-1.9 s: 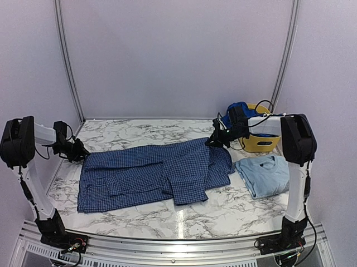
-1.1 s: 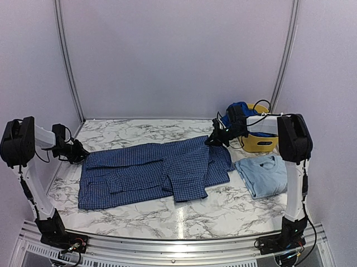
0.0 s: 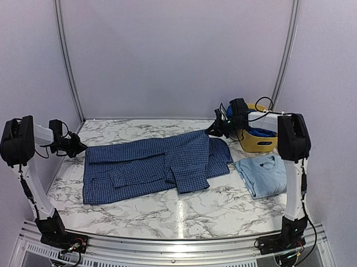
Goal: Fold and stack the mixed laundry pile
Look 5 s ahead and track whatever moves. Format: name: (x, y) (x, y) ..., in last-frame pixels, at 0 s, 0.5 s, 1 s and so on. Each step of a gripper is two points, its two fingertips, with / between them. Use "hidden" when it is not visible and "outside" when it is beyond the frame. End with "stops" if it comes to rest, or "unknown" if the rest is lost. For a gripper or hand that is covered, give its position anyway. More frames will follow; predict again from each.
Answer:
robot's left gripper: (87, 147)/(87, 147) (89, 153)/(90, 150) (89, 150)/(89, 150) (89, 147)/(89, 147) (84, 150)/(89, 141) (104, 146)/(118, 138) (111, 173)/(129, 170) (114, 165)/(132, 167) (157, 181)/(172, 185) (177, 190)/(181, 190) (190, 151)/(190, 151)
robot's right gripper: (206, 132)/(206, 132) (205, 136)/(205, 136) (205, 134)/(205, 134) (204, 128)/(204, 128) (202, 132)/(206, 136) (208, 143)/(211, 145) (206, 174)/(208, 175) (208, 182)/(214, 180) (206, 187)/(211, 186) (206, 192)/(211, 192) (211, 198)/(217, 198)

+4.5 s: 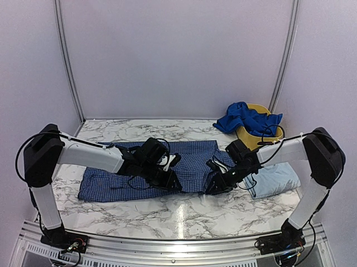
blue checked shirt: (155, 170) (157, 171) (158, 170) (159, 169) (160, 169) (160, 169) (160, 168) (162, 164) (163, 159) (163, 161) (162, 163)
robot's left gripper: (178, 189)/(181, 189) (191, 149)/(191, 149) (195, 125)/(195, 125) (195, 132)/(195, 132) (189, 129)/(189, 129) (192, 131)/(192, 131) (186, 127)/(189, 125) (129, 98)/(145, 92) (115, 101)/(133, 96) (101, 122)/(116, 117) (95, 155)/(102, 149)
robot's right gripper: (206, 193)/(211, 192) (211, 198)/(217, 198) (215, 170)/(218, 170) (219, 149)/(228, 140) (213, 160)/(221, 143) (205, 155)/(212, 138) (199, 131)/(199, 131) (203, 96)/(203, 96) (201, 72)/(201, 72) (190, 97)/(190, 97) (195, 91)/(195, 91)

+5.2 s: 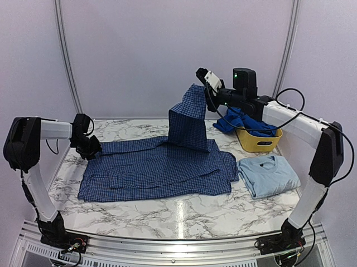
blue checked shirt: (162, 163) (162, 163) (162, 163) (163, 166) (162, 165) (160, 169) stops
robot's left gripper: (96, 157)/(102, 152) (101, 151)/(101, 151) (96, 142)/(96, 142) (96, 155)/(96, 155) (96, 158)/(97, 158) (96, 134)/(111, 130) (116, 152)/(131, 154) (130, 150)/(147, 155) (149, 154)/(163, 166) (169, 174)/(179, 189) (183, 170)/(184, 173)
robot's right gripper: (195, 92)/(195, 92) (198, 93)/(198, 93) (198, 96)/(198, 96) (205, 111)/(205, 111) (205, 107)/(205, 107) (187, 136)/(187, 136) (159, 160)/(159, 160) (178, 140)/(178, 140) (202, 161)/(202, 161) (205, 144)/(205, 144) (204, 144)/(204, 144)

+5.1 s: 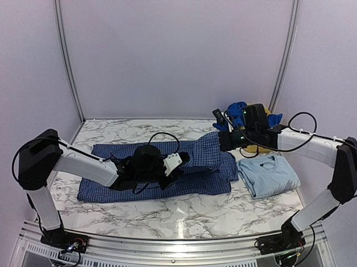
robot's left gripper: (182, 172)/(182, 172) (162, 181)/(164, 189) (113, 146)/(133, 152) (133, 160)/(150, 160) (165, 157)/(185, 166) (163, 161)/(181, 173) (119, 150)/(137, 153) (133, 153)/(146, 152) (142, 155)/(147, 154) (127, 146)/(127, 146) (120, 154)/(120, 154)
robot's right gripper: (204, 145)/(204, 145) (190, 172)/(190, 172) (159, 152)/(162, 152) (170, 134)/(182, 133) (193, 160)/(205, 161) (196, 164)/(210, 167) (197, 167)/(210, 169) (195, 157)/(207, 157) (192, 149)/(202, 152) (195, 148)/(204, 153) (194, 147)/(204, 152)

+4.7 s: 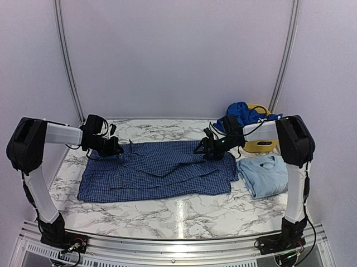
blue checked shirt: (157, 171) (157, 171) (157, 171) (157, 171) (156, 171) (155, 171) (147, 168) (140, 168) (139, 173) (150, 171) (164, 167)
robot's left gripper: (123, 151)/(123, 151) (117, 155)/(123, 154) (121, 143)/(127, 141) (123, 154)/(126, 153) (118, 149)/(118, 149) (99, 146)/(115, 143) (128, 145)/(144, 148) (108, 162)/(125, 166) (102, 141)/(122, 141) (112, 153)/(131, 155) (118, 167)/(133, 168)
robot's right gripper: (195, 152)/(204, 157) (195, 143)/(205, 147) (194, 142)/(202, 145) (186, 155)/(193, 158) (191, 158)/(198, 161) (195, 147)/(203, 150) (190, 180)/(198, 181) (182, 146)/(188, 147) (186, 133)/(193, 134) (180, 155)/(185, 156) (194, 136)/(199, 137)

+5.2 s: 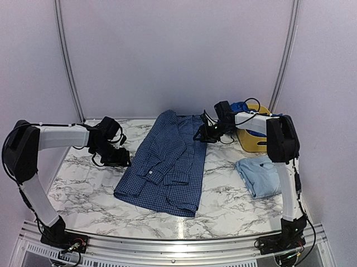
robot's left gripper: (120, 165)/(131, 165) (128, 178)/(136, 180) (135, 185)/(143, 187) (144, 187)/(145, 187) (146, 181)/(150, 182) (138, 187)/(141, 189) (146, 180)/(146, 180) (154, 194)/(154, 194) (148, 180)/(157, 181) (132, 160)/(140, 158) (128, 175)/(136, 173)
robot's right gripper: (193, 140)/(200, 141) (172, 163)/(179, 165) (162, 167)/(168, 166) (177, 181)/(183, 181) (176, 182)/(181, 183) (176, 182)/(181, 183) (176, 182)/(181, 183) (176, 183)/(181, 184) (178, 179)/(183, 180) (179, 168)/(185, 170) (181, 177)/(187, 178)

